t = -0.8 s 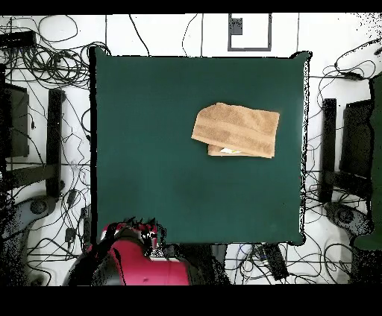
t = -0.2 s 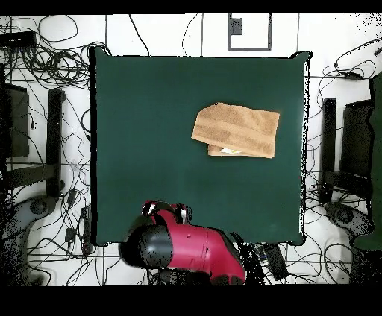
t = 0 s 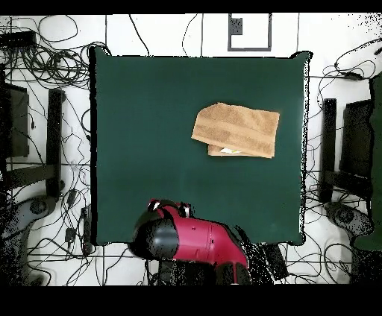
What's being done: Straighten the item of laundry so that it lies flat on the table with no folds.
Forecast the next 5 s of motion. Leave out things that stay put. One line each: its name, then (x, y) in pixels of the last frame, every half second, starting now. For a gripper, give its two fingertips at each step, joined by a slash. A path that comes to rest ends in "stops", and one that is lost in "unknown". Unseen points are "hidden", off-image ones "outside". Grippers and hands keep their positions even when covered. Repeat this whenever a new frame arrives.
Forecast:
gripper: (169, 199)/(182, 202) (179, 192)/(191, 194) (184, 176)/(196, 177) (189, 156)/(201, 157) (202, 137)/(214, 138) (222, 125)/(234, 127) (237, 123)/(249, 126) (239, 124)/(251, 127) (235, 123)/(247, 125) (227, 123)/(239, 125) (213, 127)/(225, 128)

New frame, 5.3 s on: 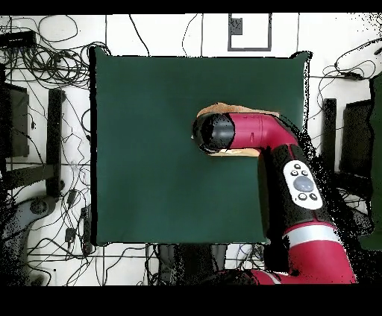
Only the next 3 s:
gripper: (206, 127)/(218, 127) (200, 131)/(212, 131) (197, 132)/(210, 132) (199, 133)/(210, 133) (203, 135)/(203, 135) (204, 135)/(204, 135) (198, 135)/(210, 135)

